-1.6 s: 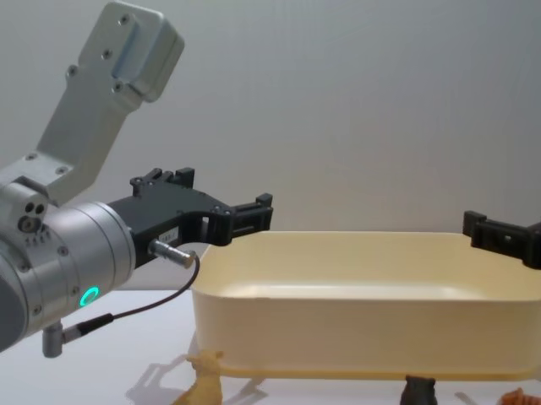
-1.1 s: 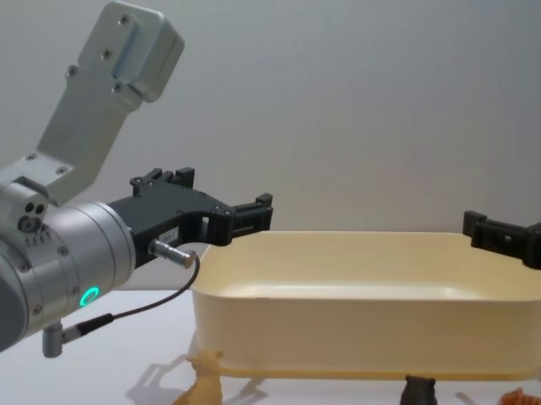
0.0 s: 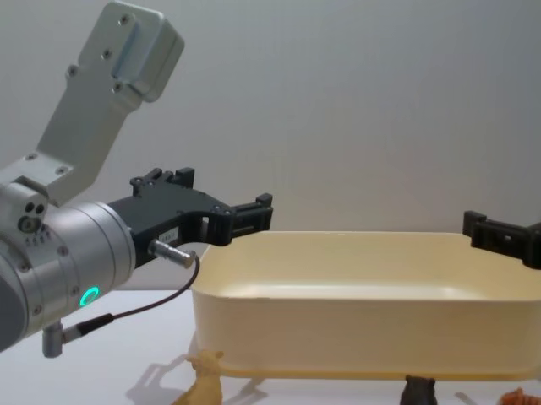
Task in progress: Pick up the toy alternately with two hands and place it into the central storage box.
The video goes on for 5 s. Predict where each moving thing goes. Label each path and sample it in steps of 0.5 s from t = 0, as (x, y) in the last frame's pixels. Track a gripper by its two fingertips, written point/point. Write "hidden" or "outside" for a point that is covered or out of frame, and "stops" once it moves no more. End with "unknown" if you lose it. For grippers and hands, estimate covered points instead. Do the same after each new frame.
orange toy tiger: (538, 403) (538, 403) (538, 403) (538, 403) (538, 403) (538, 403) (538, 403) (538, 403) (538, 403) (538, 392) (539, 361)
right gripper: (468, 223)/(539, 203) (468, 223)/(539, 203) (468, 223)/(539, 203) (477, 222)/(539, 202) (511, 220)/(539, 201) outside outside outside outside outside outside

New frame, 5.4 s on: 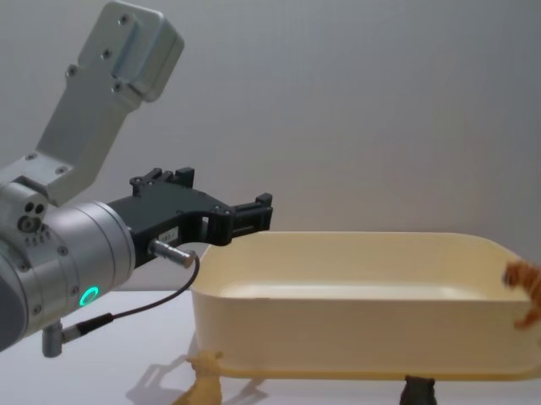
orange toy tiger: (539, 297) (538, 198) (471, 198) (391, 276) hidden hidden hidden hidden hidden hidden hidden
right gripper: outside outside (491, 214)/(500, 208) (430, 211)/(450, 202) (385, 210)/(432, 192) (395, 218)/(457, 194) (429, 244)/(488, 212) (473, 313)/(522, 264) (497, 368)/(538, 320) (495, 369)/(534, 357) (454, 391)/(482, 391)

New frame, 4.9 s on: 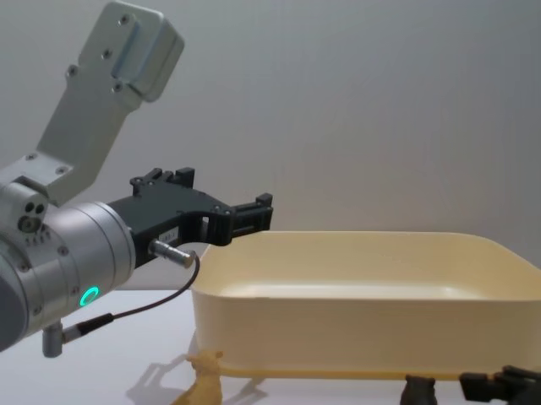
black toy panther: (418, 402) (416, 402) (403, 403) (403, 374) (412, 277) (397, 239) (376, 251) (360, 300) stops
left gripper: (266, 203)/(188, 177) (266, 203)/(188, 177) (266, 203)/(188, 177) (266, 203)/(188, 177) (266, 203)/(188, 177) (266, 203)/(188, 177) (266, 203)/(188, 177) (266, 203)/(188, 177) (266, 203)/(188, 177) (266, 203)/(188, 177) (263, 216)/(184, 190)
right gripper: (465, 387)/(495, 391) (413, 403)/(432, 392) (403, 403)/(421, 403) (395, 385)/(415, 373) (398, 286)/(418, 272) (381, 244)/(400, 233) (353, 233)/(381, 221) (329, 235)/(380, 220) (356, 217)/(418, 202) (427, 203)/(494, 191) (465, 196)/(534, 186)

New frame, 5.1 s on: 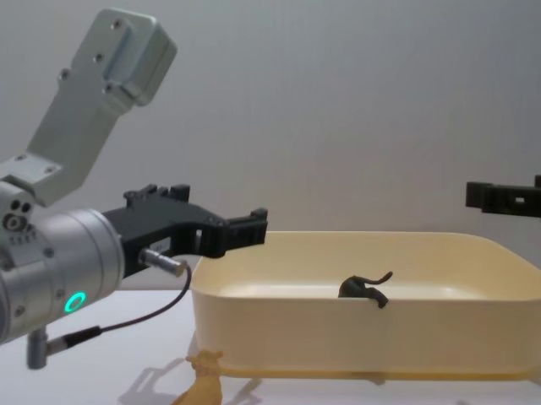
yellow toy animal: (198, 397) (198, 397) (198, 397) (198, 397) (198, 397) (198, 397) (198, 397) (198, 397) (196, 372) (193, 312) (189, 251)
left gripper: (262, 219)/(183, 193) (216, 252)/(132, 234) (199, 272)/(115, 258) (219, 296)/(134, 275) (236, 338)/(151, 310) (240, 371)/(156, 341) (238, 393)/(159, 365) (235, 403)/(169, 389) (228, 380)/(182, 376) (220, 317)/(186, 311) (211, 255)/(190, 246)

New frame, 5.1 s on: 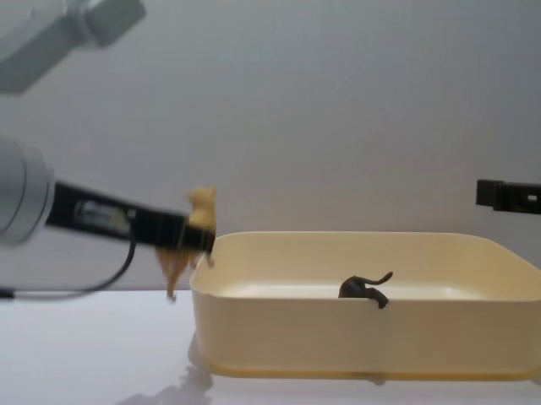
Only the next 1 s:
yellow toy animal: (188, 239) (230, 169) (279, 236)
left gripper: (210, 242)/(191, 233) (251, 171)/(233, 164) (295, 166)/(267, 157)

